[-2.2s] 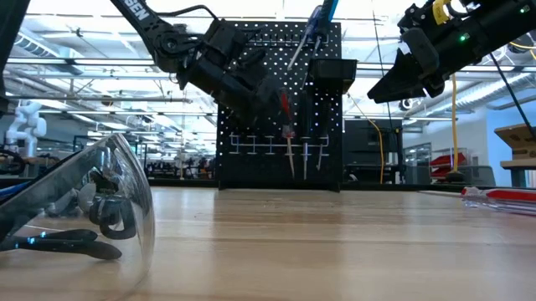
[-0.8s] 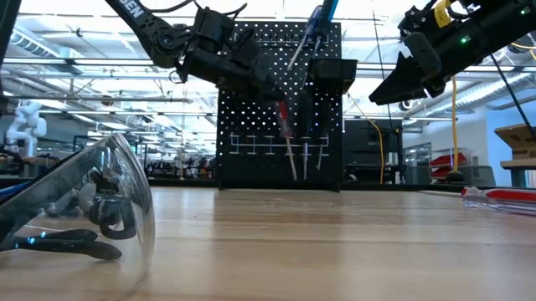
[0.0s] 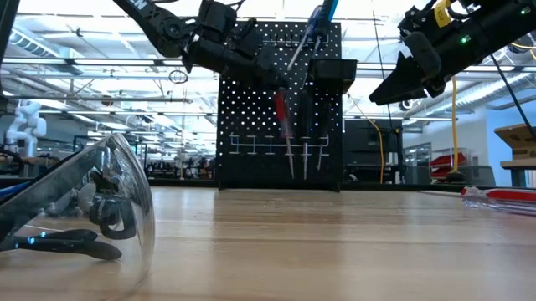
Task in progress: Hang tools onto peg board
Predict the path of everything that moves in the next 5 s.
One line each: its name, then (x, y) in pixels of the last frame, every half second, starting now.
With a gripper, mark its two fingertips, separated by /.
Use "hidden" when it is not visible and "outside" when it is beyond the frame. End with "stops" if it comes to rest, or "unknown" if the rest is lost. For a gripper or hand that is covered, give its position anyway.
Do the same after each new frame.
robot's left gripper: (287, 83)/(287, 83) (265, 90)/(265, 90) (284, 102)/(284, 102) (286, 92)/(286, 92) (288, 98)/(288, 98) (289, 98)/(289, 98) (288, 98)/(288, 98) (289, 104)/(289, 104) (288, 113)/(288, 113) (292, 100)/(292, 100) (266, 55)/(266, 55)
robot's right gripper: (370, 99)/(376, 102) (372, 103)/(377, 105) (372, 102)/(377, 105) (371, 103)/(377, 105) (371, 103)/(377, 105) (371, 103)/(377, 105) (371, 103)/(377, 105) (371, 103)/(377, 105) (371, 103)/(377, 105) (373, 106)/(376, 104) (394, 116)/(375, 102)

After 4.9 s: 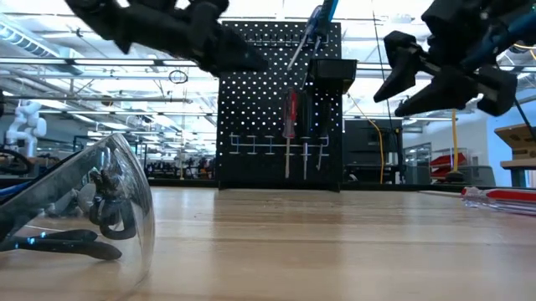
red-handled screwdriver: (490, 199) (490, 199) (490, 199) (490, 199) (490, 199) (490, 199) (452, 197) (386, 167) (303, 51) (285, 32) (281, 35)
robot's left gripper: (267, 63)/(267, 63) (267, 35)/(267, 35) (269, 25)/(269, 25) (268, 29)/(269, 29) (268, 30)/(268, 30) (268, 36)/(268, 36) (267, 37)/(267, 36) outside outside outside outside
robot's right gripper: (393, 114)/(375, 101) (388, 110)/(372, 97) (403, 107)/(384, 99) (429, 140)/(404, 128) (453, 174)/(423, 168) (459, 195)/(428, 190) (463, 207)/(446, 204) (409, 194)/(408, 193) (286, 44)/(286, 45) (274, 23)/(274, 23) (268, 40)/(268, 40)

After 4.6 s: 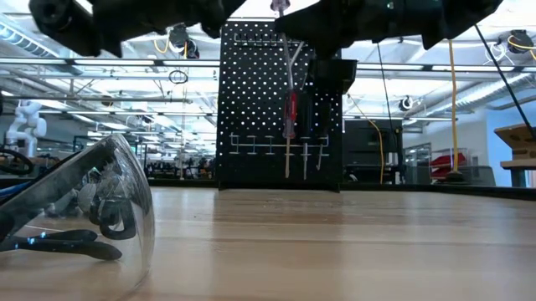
red-handled screwdriver: (284, 32) (280, 36) (277, 39) (273, 40) (249, 45) (266, 70) (268, 86) (266, 98) (270, 108) (267, 113) (267, 122)
robot's left gripper: outside outside outside outside (255, 25)/(258, 22) (271, 50)/(275, 48) (272, 65)/(276, 64) (272, 77)/(276, 75) (274, 86)/(278, 85) (270, 96)/(274, 94) (270, 105)/(274, 103)
robot's right gripper: (274, 25)/(273, 25) (268, 40)/(268, 40) (268, 39)/(268, 39) (278, 32)/(277, 40) (335, 74)/(336, 78) (336, 84)/(338, 87) (338, 99)/(339, 100) (335, 106)/(336, 106) stops

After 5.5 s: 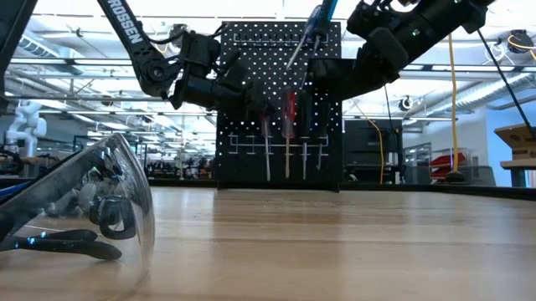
small grey and black screwdriver: (64, 203) (64, 203) (64, 203) (64, 203) (64, 203) (64, 203) (64, 203) (64, 203) (66, 203) (78, 200) (81, 179)
large grey and black screwdriver: (90, 198) (90, 198) (90, 198) (90, 198) (90, 198) (90, 198) (90, 198) (90, 198) (100, 197) (148, 194) (199, 190)
blue-handled tool: (21, 192) (21, 192) (21, 192) (21, 192) (21, 192) (21, 192) (21, 192) (21, 192) (23, 194) (35, 204) (42, 210)
robot's left gripper: (268, 114)/(276, 111) (270, 114)/(280, 110) (258, 113)/(265, 108) (207, 105)/(203, 93) (136, 108)/(116, 83) (122, 100)/(80, 79) (95, 113)/(43, 98) (93, 141)/(42, 140) (100, 190)/(57, 193) (96, 202)/(77, 203) (74, 176)/(71, 176)
robot's right gripper: (330, 99)/(331, 101) (330, 99)/(331, 101) (330, 99)/(331, 101) (330, 98)/(331, 100) (319, 81)/(321, 87) (311, 58)/(312, 70) (301, 85)/(303, 95) (292, 110)/(294, 117) stops

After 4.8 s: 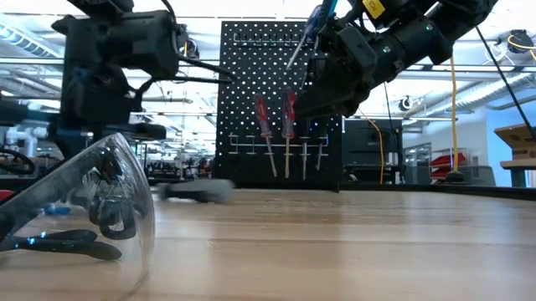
small grey and black screwdriver: (85, 198) (147, 64) hidden hidden (226, 59) (237, 76) (243, 88) (245, 99) (248, 105) (250, 109) (252, 117)
large grey and black screwdriver: (177, 191) (201, 190) stops
robot's left gripper: (84, 195)/(81, 195) (130, 97)/(127, 97) (226, 13)/(225, 12) (220, 47)/(220, 46) (230, 70)/(231, 70) (245, 88)/(245, 88) (251, 101)/(252, 101) (249, 113)/(250, 112) (254, 125)/(255, 125) (255, 127)/(256, 127) (258, 131)/(261, 129)

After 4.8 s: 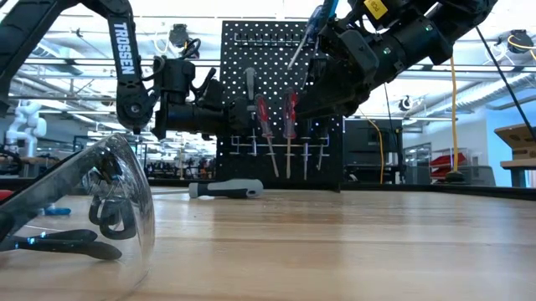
small grey and black screwdriver: (252, 111) (251, 125) (253, 134) stops
large grey and black screwdriver: (201, 190) (201, 190) (201, 190) (201, 190) (201, 190) (201, 190) (201, 190) (201, 190) (206, 166) (229, 100) (241, 78)
robot's left gripper: (257, 127)/(259, 127) (252, 131)/(258, 129) (244, 135)/(250, 132) (225, 126)/(221, 118) (193, 157)/(186, 151) (180, 173)/(176, 171) (176, 183)/(172, 183) (176, 202)/(174, 203) (189, 171)/(188, 171) (230, 52)/(230, 51) (239, 94)/(239, 94)
robot's right gripper: (293, 111)/(295, 117) (293, 111)/(295, 117) (293, 111)/(295, 117) (293, 111)/(295, 117) (293, 110)/(295, 117) (293, 110)/(295, 117) (293, 110)/(295, 116) (293, 110)/(295, 116) (293, 110)/(295, 117) (288, 101)/(290, 107) (286, 90)/(286, 90)

